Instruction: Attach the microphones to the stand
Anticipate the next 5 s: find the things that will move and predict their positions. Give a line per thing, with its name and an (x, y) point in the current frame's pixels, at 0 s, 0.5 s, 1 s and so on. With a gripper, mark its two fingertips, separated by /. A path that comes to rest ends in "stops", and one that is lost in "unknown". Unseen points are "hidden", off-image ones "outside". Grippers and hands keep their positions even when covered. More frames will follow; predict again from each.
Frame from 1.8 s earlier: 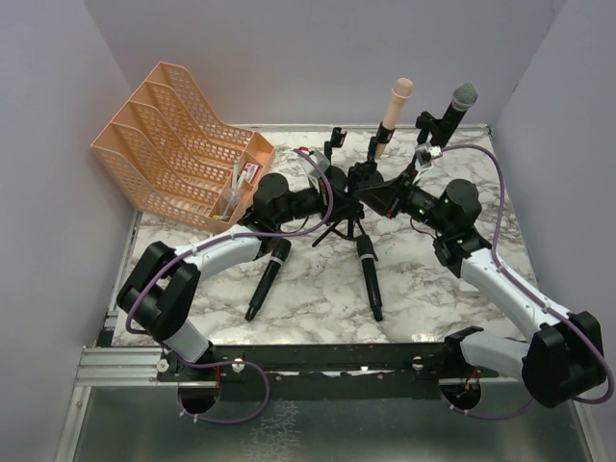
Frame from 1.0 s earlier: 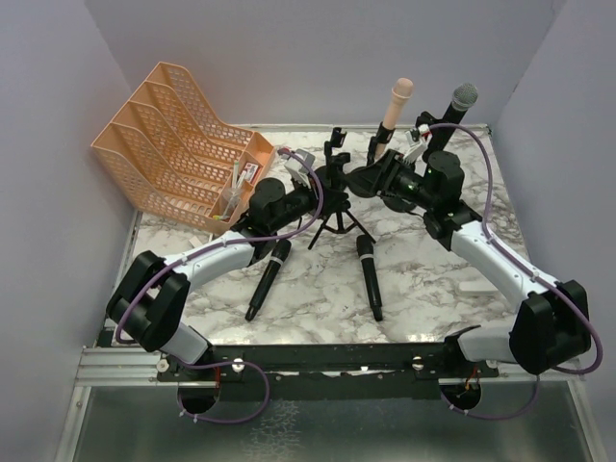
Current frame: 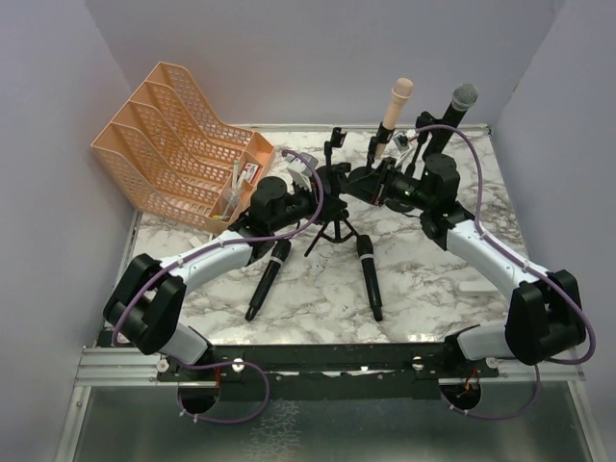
black tripod microphone stand: (336, 210) (336, 212) (336, 213) (336, 214) (336, 214) (335, 215) (334, 217) (334, 226) stops
robot's left gripper: (344, 202)/(346, 202) (348, 205)/(349, 206) (348, 205)/(349, 207) (347, 207)/(348, 208) (349, 209)/(351, 210) (348, 210)/(350, 211) (346, 212)/(348, 213) (346, 223)/(347, 224) stops
robot's right gripper: (343, 188)/(344, 188) (346, 191)/(353, 185) (347, 186)/(354, 188) (346, 189)/(347, 190) (345, 195)/(352, 186) (336, 191)/(343, 187) (335, 180)/(341, 178) (340, 160)/(347, 157) (346, 182)/(358, 179) (335, 190)/(343, 189) (329, 194)/(337, 193)

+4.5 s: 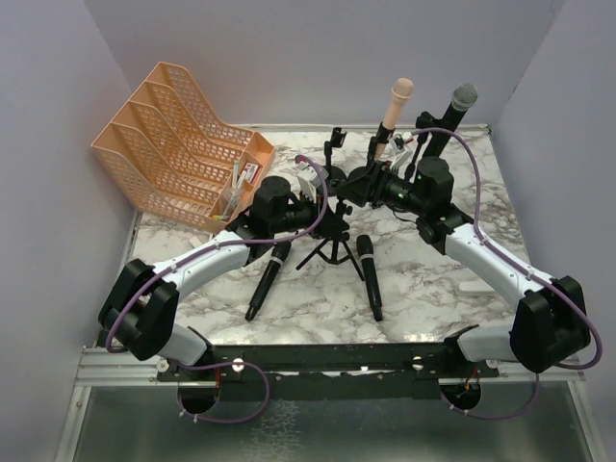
black tripod microphone stand: (334, 226) (335, 226) (335, 219) (335, 212) (335, 207) (336, 205) (340, 201) (339, 194) (338, 187) stops
robot's left gripper: (347, 224)/(349, 225) (347, 224)/(349, 225) (348, 220)/(349, 221) (350, 222)/(351, 223) (347, 221)/(348, 223) (347, 219)/(349, 220) (352, 218)/(353, 219) (349, 211)/(350, 212) (348, 201)/(350, 203) (350, 205)/(351, 206) (351, 207)/(352, 209)
robot's right gripper: (335, 190)/(343, 189) (329, 194)/(337, 193) (330, 189)/(334, 189) (336, 143)/(340, 143) (333, 144)/(340, 144) (342, 204)/(354, 192) (348, 202)/(353, 196) (347, 195)/(348, 195) (354, 184)/(357, 194) (350, 207)/(362, 189) (346, 201)/(351, 191)

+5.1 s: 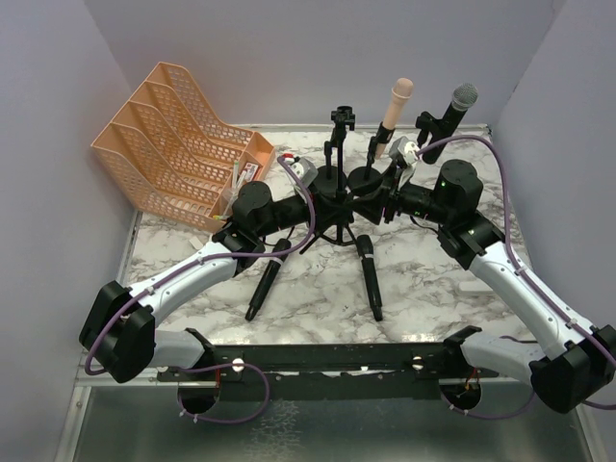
robot's right gripper: (346, 200)/(351, 191) (344, 197)/(347, 192) (343, 194)/(344, 192) (343, 185)/(346, 188) (355, 195)/(368, 176) (345, 201)/(350, 189) (344, 198)/(347, 189) (340, 188)/(342, 187) (346, 179)/(349, 187) (347, 189)/(347, 189) (350, 194)/(350, 194)

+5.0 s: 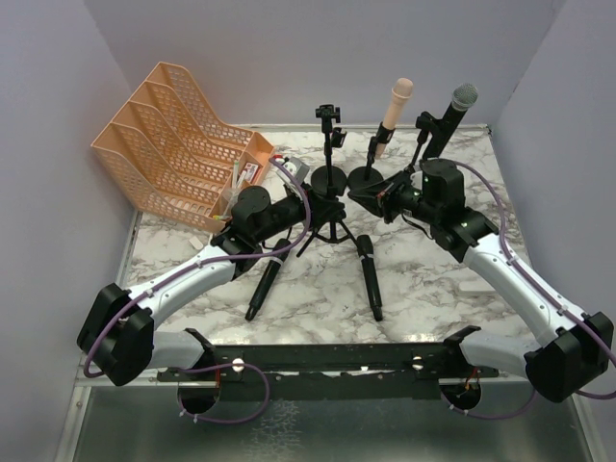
black tripod microphone stand: (330, 187) (330, 188) (330, 188) (330, 188) (330, 188) (332, 192) (332, 194) (332, 195) (333, 201) (332, 193) (332, 193)
robot's left gripper: (342, 201)/(343, 202) (341, 201)/(343, 203) (341, 202)/(343, 203) (341, 202)/(343, 203) (342, 203)/(344, 204) (343, 208)/(345, 209) stops

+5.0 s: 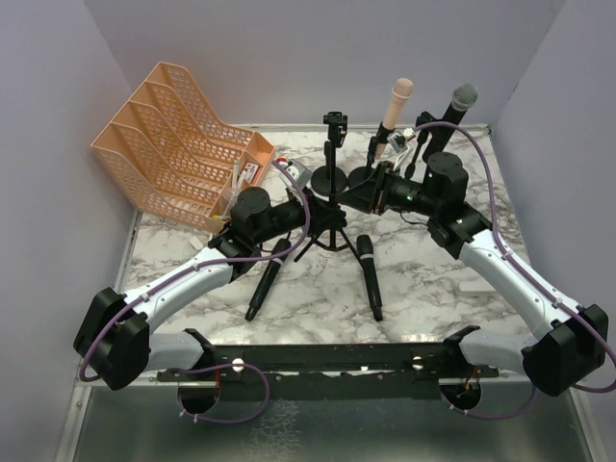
robot's right gripper: (338, 197)/(341, 196) (341, 200)/(342, 201) (353, 202)/(360, 192) (346, 213)/(354, 190) (345, 214)/(349, 200) (345, 208)/(346, 203) (344, 200)/(347, 198) (350, 193)/(350, 193) (341, 194)/(350, 189) (339, 195)/(341, 194) (339, 190)/(341, 194)

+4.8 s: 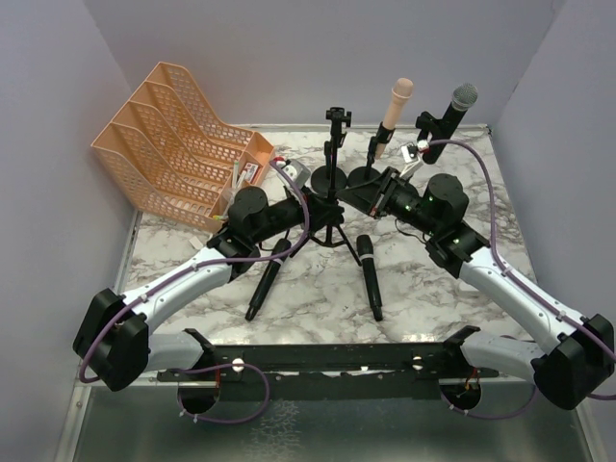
black tripod microphone stand: (330, 191) (326, 199) (322, 207) (323, 219) (326, 229) stops
black handheld microphone: (370, 276) (370, 276) (370, 276) (370, 276) (370, 276) (370, 276) (370, 276) (372, 277) (372, 228) (365, 155) (346, 102)
robot's left gripper: (342, 205)/(343, 207) (334, 201)/(335, 202) (331, 210)/(332, 212) (331, 220)/(333, 222) (333, 230)/(335, 233) (319, 221)/(335, 236) (314, 215)/(329, 228) (305, 213)/(322, 223) (294, 210)/(313, 217) (287, 212)/(307, 218) (286, 216)/(308, 222)
robot's right gripper: (339, 192)/(341, 192) (348, 189)/(354, 196) (367, 211)/(380, 217) (369, 215)/(383, 222) (366, 222)/(381, 228) (364, 230)/(381, 235) (364, 248)/(383, 250) (365, 265)/(383, 266) (366, 252)/(375, 252) (365, 132)/(375, 130) (331, 94)/(341, 88)

